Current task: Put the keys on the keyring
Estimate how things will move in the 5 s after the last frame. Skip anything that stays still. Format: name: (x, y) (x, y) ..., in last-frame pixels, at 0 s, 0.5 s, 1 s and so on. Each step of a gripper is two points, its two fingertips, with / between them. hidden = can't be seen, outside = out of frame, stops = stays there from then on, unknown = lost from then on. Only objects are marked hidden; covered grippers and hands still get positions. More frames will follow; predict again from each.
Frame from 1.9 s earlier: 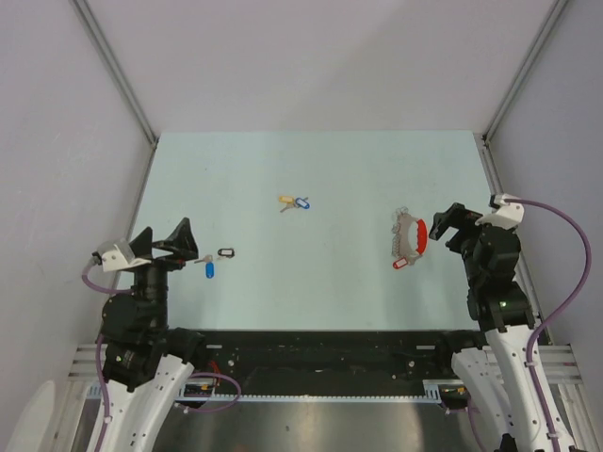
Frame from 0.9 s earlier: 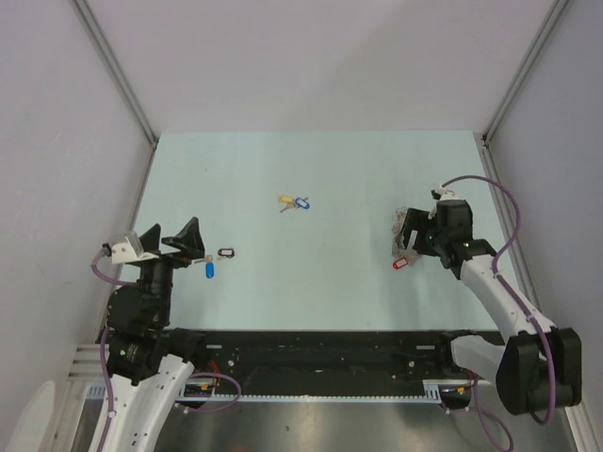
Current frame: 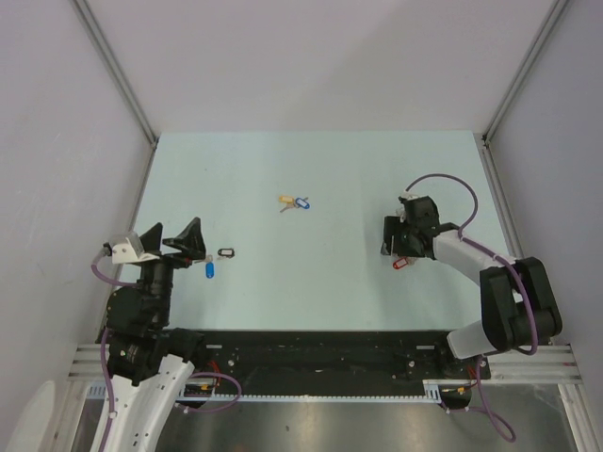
metal keyring holder with red handle and red tag: (408, 237) (404, 241) (404, 241) (404, 241) (401, 241) (399, 242) (369, 253) (351, 245) (324, 251) (309, 257) (307, 256)
robot's left gripper: (162, 222)/(196, 217) (163, 222)/(197, 217) (162, 222)/(196, 217) (162, 223)/(196, 218) (163, 223)/(197, 218) (165, 221)/(199, 217) (188, 215)/(221, 219) (242, 214)/(265, 232) (284, 213)/(298, 238) (303, 219)/(307, 237) (302, 229)/(304, 235)
robot's right gripper: (382, 251)/(402, 252) (379, 262)/(395, 262) (389, 261)/(400, 261) (393, 264)/(401, 265) (397, 264)/(398, 264) (394, 253)/(394, 253) (376, 240)/(376, 240) (352, 224)/(352, 224) (333, 219)/(333, 219) (317, 232)/(317, 232) (312, 235)/(312, 235)

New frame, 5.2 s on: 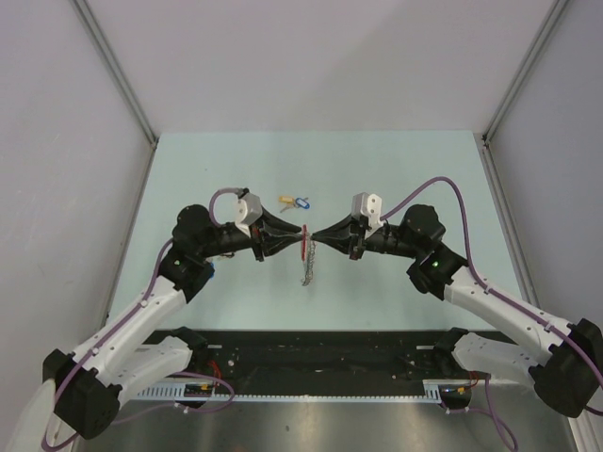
metal keyring holder with red handle and red tag: (307, 255) (313, 248) (310, 256) (306, 260) (297, 256) (298, 266) (297, 271) (295, 271) (300, 269) stops
robot's left gripper: (302, 230)/(304, 236) (305, 236)/(306, 241) (306, 237)/(306, 239) (302, 239)/(302, 239) (294, 239)/(294, 239) (294, 246)/(294, 246) (293, 247)/(293, 247) (291, 241)/(293, 245) (281, 237)/(287, 250) (289, 242)/(292, 252) (294, 249)/(295, 252)
robot's right gripper: (312, 235)/(312, 235) (312, 233)/(312, 233) (310, 236)/(310, 236) (313, 241)/(315, 231) (308, 243)/(312, 231) (296, 246)/(297, 240) (293, 245)/(294, 241) (295, 249)/(295, 249) (299, 246)/(299, 246) stops

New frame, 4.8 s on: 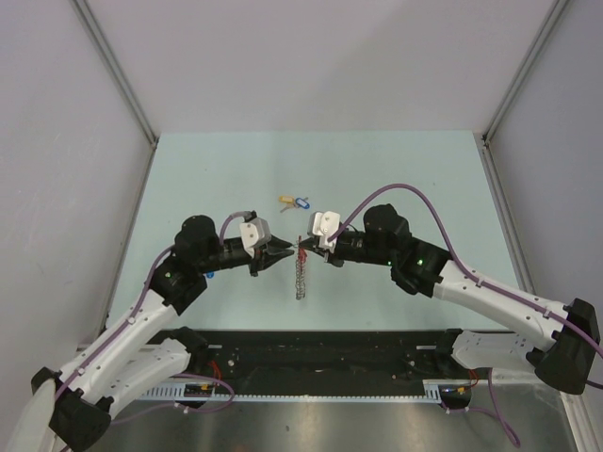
metal keyring holder with red handle and red tag: (301, 269) (300, 264) (298, 261) (297, 267) (298, 271) (297, 264) (294, 255) (273, 244) (252, 237) stops
robot's left gripper: (293, 246)/(294, 251) (294, 250)/(295, 251) (293, 250)/(295, 254) (292, 246)/(294, 251) (295, 253)/(295, 253) (293, 248)/(293, 248) (292, 240)/(292, 240) (261, 223)/(261, 223) (243, 220)/(243, 220) stops
robot's right gripper: (299, 244)/(299, 244) (298, 245)/(298, 245) (296, 247)/(296, 247) (295, 249)/(295, 249) (295, 250)/(295, 250) (301, 238)/(305, 228) (303, 235)/(308, 226) (316, 211)/(323, 205) (297, 202)/(304, 197) stops

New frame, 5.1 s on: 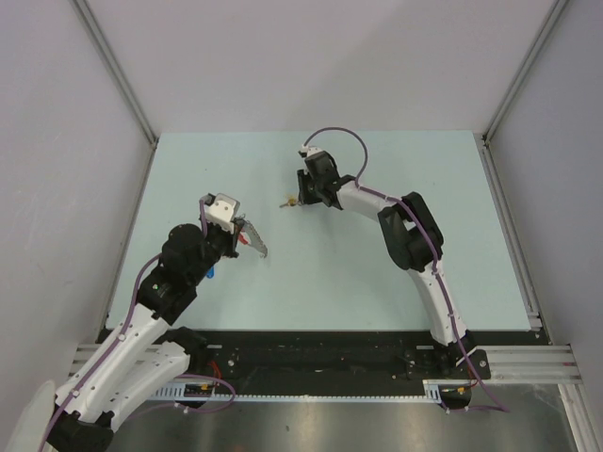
key with blue and white tag: hidden (307, 207) hidden (333, 245) (336, 253) (345, 266) stops
robot's right gripper: (301, 199)/(305, 198) (310, 205)/(310, 205) (336, 228)/(336, 228) (335, 242)/(335, 242) (341, 246)/(341, 246) (351, 265)/(353, 265) (356, 262)/(367, 259) (362, 268)/(370, 266) (355, 267)/(360, 265) stops

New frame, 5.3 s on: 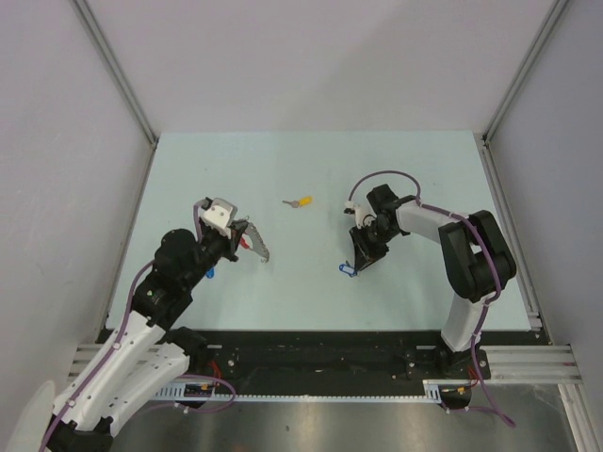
metal keyring holder with red handle and red tag: (253, 240) (254, 240) (254, 240) (258, 243) (275, 250) (293, 255) (301, 259) (302, 274) (307, 273) (303, 273) (301, 275)
key with blue and white tag: (348, 269) (348, 269) (349, 268) (344, 250) (336, 235) (332, 236) (328, 246) (318, 255) (312, 259) stops
robot's left gripper: (246, 222)/(246, 222) (246, 222)/(246, 222) (246, 222)/(246, 222) (249, 224)/(249, 224) (268, 234)/(268, 234) (297, 240)/(297, 240) (299, 248)/(299, 248) (300, 258)/(300, 258) stops
robot's right gripper: (357, 269)/(360, 268) (357, 270)/(359, 269) (358, 270)/(358, 270) (353, 247)/(353, 247) (340, 223)/(340, 223) (336, 227)/(336, 227) (327, 242)/(327, 242) (315, 253)/(315, 253) (310, 256)/(310, 256) stops

